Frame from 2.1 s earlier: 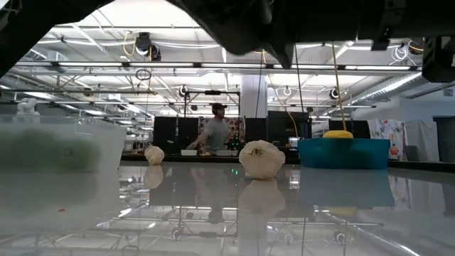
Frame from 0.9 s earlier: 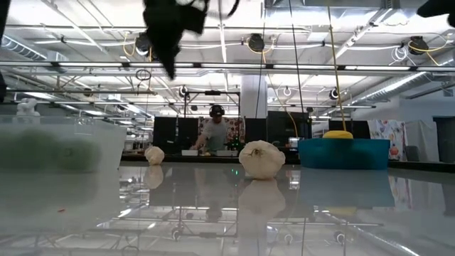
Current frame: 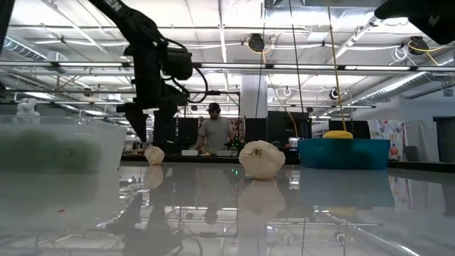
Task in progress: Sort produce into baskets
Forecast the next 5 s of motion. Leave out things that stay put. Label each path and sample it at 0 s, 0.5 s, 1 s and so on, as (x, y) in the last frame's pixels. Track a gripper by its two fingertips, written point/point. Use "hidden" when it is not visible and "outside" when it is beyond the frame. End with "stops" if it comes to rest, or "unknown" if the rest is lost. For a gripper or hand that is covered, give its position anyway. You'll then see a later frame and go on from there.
small white garlic bulb: (154, 155) (154, 155) (154, 155) (198, 96) (241, 37) (267, 2) hidden hidden hidden hidden hidden
robot's left gripper: (144, 142)/(162, 141) (148, 153)/(168, 154) (146, 163)/(161, 165) (152, 164)/(159, 164) (228, 113)/(235, 99) outside outside outside outside outside outside
robot's right gripper: outside/(377, 16) outside/(377, 17) outside/(378, 17) outside/(379, 17) outside/(379, 17) outside/(392, 16) outside/(392, 14) outside/(433, 5) outside/(431, 5) outside/(411, 13) (361, 11)/(356, 37)

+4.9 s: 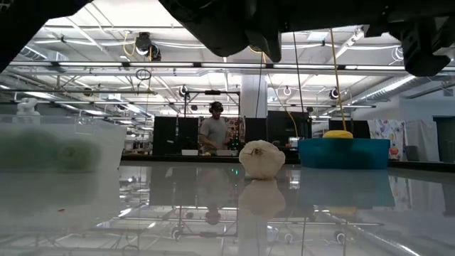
large white garlic bulb: (262, 159) (262, 159) (262, 159) (262, 159) (262, 159) (262, 159) (261, 159) (261, 160) (260, 160) (276, 130) (301, 84)
robot's left gripper: outside outside outside (383, 59)/(413, 20) outside (143, 39)/(141, 27) (146, 86)/(146, 77) (151, 94)/(151, 86) (158, 106)/(159, 99) (163, 114)/(164, 107) (169, 108)/(169, 100)
robot's right gripper: (373, 4)/(366, 32) (345, 22)/(343, 44) (346, 24)/(343, 46) (331, 16)/(331, 38) (295, 36)/(301, 55) (269, 28)/(274, 51) (239, 102)/(247, 123) (218, 145)/(227, 144) (256, 179)/(264, 172) (258, 161)/(262, 160) (413, 2)/(391, 57)

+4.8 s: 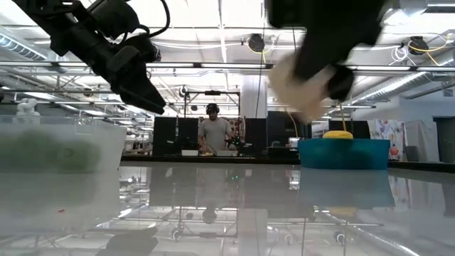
robot's left gripper: (164, 113)/(165, 106) (171, 105)/(171, 96) (170, 106)/(172, 95) (170, 106)/(174, 94) (170, 103)/(174, 91) (169, 79)/(171, 62) (166, 73)/(166, 55) (160, 82)/(159, 69) (156, 67)/(153, 52) (156, 60)/(155, 55) (156, 58)/(156, 58)
robot's right gripper: (298, 87)/(296, 112) outside outside outside outside outside (422, 65)/(390, 78) (355, 60)/(344, 72) (343, 39)/(340, 44) (345, 55)/(345, 55) (356, 66)/(356, 66)

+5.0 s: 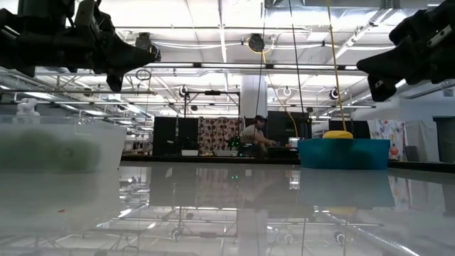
robot's right gripper: (356, 66)/(356, 66) (354, 71)/(354, 71) (354, 71)/(354, 71) (352, 84)/(352, 84) stops

